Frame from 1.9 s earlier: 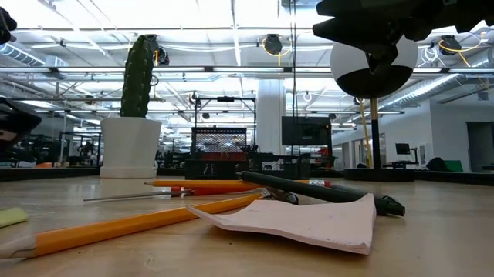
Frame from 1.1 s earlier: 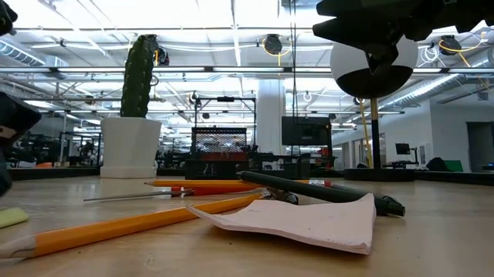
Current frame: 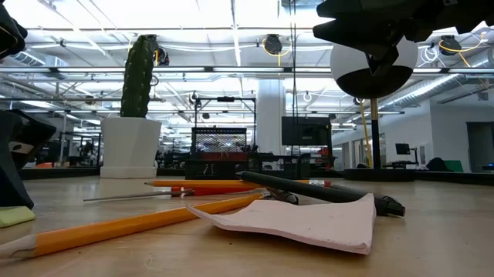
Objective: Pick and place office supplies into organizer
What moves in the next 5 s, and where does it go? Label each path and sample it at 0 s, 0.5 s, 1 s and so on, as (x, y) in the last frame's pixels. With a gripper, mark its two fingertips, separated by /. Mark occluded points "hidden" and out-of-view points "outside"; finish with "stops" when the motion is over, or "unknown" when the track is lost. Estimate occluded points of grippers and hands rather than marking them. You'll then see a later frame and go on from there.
yellow sticky note pad: (9, 217) (9, 216) (56, 199) (103, 181) (141, 149) (177, 113) (195, 116) (201, 123) (205, 145) (208, 167) (208, 167)
robot's left gripper: outside (6, 227)/outside (56, 189)/(29, 193) (133, 174)/(124, 177) (178, 120)/(175, 120) (207, 103)/(208, 102) (214, 117)/(216, 116) (214, 123)/(217, 122) (214, 124)/(217, 122) (213, 125)/(219, 119) (193, 127)/(190, 118)
robot's right gripper: (317, 14)/(314, 31) (316, 14)/(314, 31) (317, 14)/(314, 31) (317, 14)/(314, 31) (317, 15)/(314, 32) (317, 15)/(314, 32) (317, 15)/(314, 32) (317, 15)/(314, 32) (317, 15)/(314, 33) (318, 13)/(315, 31) (318, 76)/(313, 88)

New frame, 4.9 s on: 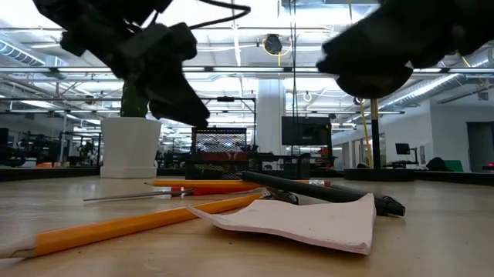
orange pencil: (238, 184) (238, 184) (238, 184) (238, 184) (238, 184) (237, 183) (234, 180) (228, 172) (203, 148) (175, 112) (160, 95)
robot's left gripper: (204, 124)/(205, 115) (158, 106)/(145, 91) (154, 95)/(141, 79) (155, 96)/(142, 80) (155, 95)/(142, 79) (155, 95)/(142, 79) (155, 96)/(142, 79) (155, 96)/(142, 79) (156, 120)/(144, 107) (155, 109)/(141, 98) (149, 110)/(135, 99)
robot's right gripper: (321, 55)/(317, 69) (317, 118)/(313, 123) (326, 139)/(322, 142) (315, 176)/(312, 177) (316, 187)/(313, 187) (316, 189)/(315, 189) (313, 190)/(313, 191) (303, 176)/(302, 176) (277, 137)/(276, 138) (265, 116)/(265, 116) (254, 97)/(254, 97)

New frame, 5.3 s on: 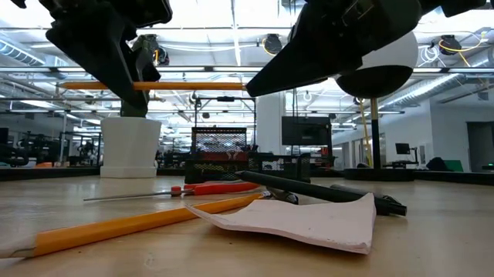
orange pencil: (157, 86) (164, 85) (160, 63) (152, 33) (147, 13) (151, 13) (151, 12) (164, 19) (184, 33) (206, 49) (228, 65)
robot's left gripper: (143, 107)/(133, 99) (139, 104)/(136, 101) (139, 87)/(137, 86) (148, 44)/(145, 41) (177, 13)/(175, 10) (175, 9)/(173, 6) (175, 9)/(173, 6) (176, 14)/(174, 9) (180, 74)/(174, 53) (161, 100)/(152, 79) (160, 102)/(152, 82)
robot's right gripper: (250, 90)/(250, 90) (248, 82)/(248, 84) (243, 47)/(244, 56) outside outside/(253, 5) outside outside outside outside (242, 12)/(243, 12) (229, 33)/(230, 33)

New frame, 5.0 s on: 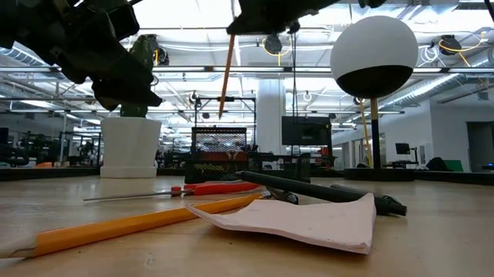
orange pencil: (228, 65) (236, 97) (234, 138) stops
robot's left gripper: (160, 102)/(152, 82) (160, 102)/(151, 81) (156, 107)/(147, 87) (154, 110)/(145, 91) (154, 109)/(146, 90) (153, 109)/(143, 89) (152, 108)/(142, 88) (151, 107)/(141, 87) (151, 108)/(141, 87) (152, 106)/(142, 86) (148, 108)/(137, 88)
robot's right gripper: (229, 33)/(230, 33) (234, 59)/(237, 59) (229, 77)/(232, 77) (228, 45)/(231, 49) (306, 77)/(306, 85) (339, 150)/(336, 160) (352, 68)/(345, 97) (341, 104)/(340, 129) (341, 152)/(343, 163) (321, 146)/(323, 152) (336, 169)/(337, 168)

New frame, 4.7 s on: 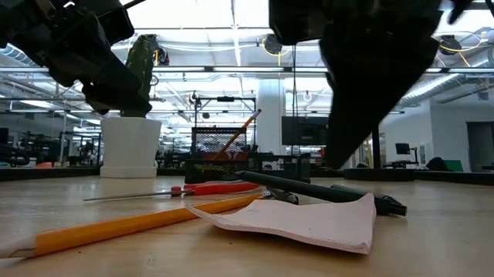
black pen: (320, 192) (320, 192) (321, 192) (313, 190) (306, 181) (277, 148) (248, 115) (231, 96) (230, 98) (229, 100) (229, 76)
black pen: (362, 195) (362, 195) (365, 196) (372, 197) (373, 197) stops
robot's left gripper: (150, 108)/(140, 88) (148, 108)/(137, 88) (149, 108)/(137, 88) (149, 107)/(138, 86) (155, 93)/(142, 65) (160, 95)/(152, 57) (169, 81)/(160, 30) (181, 132)/(178, 86) (192, 110)/(189, 77) (189, 101)/(188, 89) (181, 107)/(180, 100)
robot's right gripper: (340, 165)/(341, 164) (343, 185)/(344, 182) (345, 216)/(345, 212) (340, 214)/(340, 213) (332, 183)/(332, 182) (315, 163)/(314, 163) (273, 114)/(272, 115) (267, 110)/(267, 110) (270, 111)/(269, 111) (267, 110)/(266, 111) (306, 120)/(298, 123)

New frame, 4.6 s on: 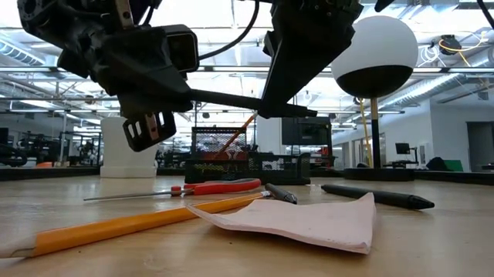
black pen: (229, 100) (229, 70) (229, 40) (199, 20) (139, 16) hidden hidden hidden hidden (194, 2) (207, 21)
robot's left gripper: (187, 103)/(186, 95) (181, 108)/(180, 101) (172, 98)/(170, 92) (161, 31)/(159, 26) (122, 23)/(119, 17) (128, 2)/outside (134, 7)/(132, 1) (134, 7)/(132, 2) (133, 6)/(131, 1) (135, 30)/(124, 9) (131, 73)/(114, 45)
robot's right gripper: (268, 113)/(267, 113) (317, 122)/(307, 125) (321, 57)/(316, 61) (283, 31)/(287, 33) (255, 4)/(261, 9) outside/(235, 4) outside/(206, 1) outside/(200, 9) outside outside (237, 4)/(239, 8)

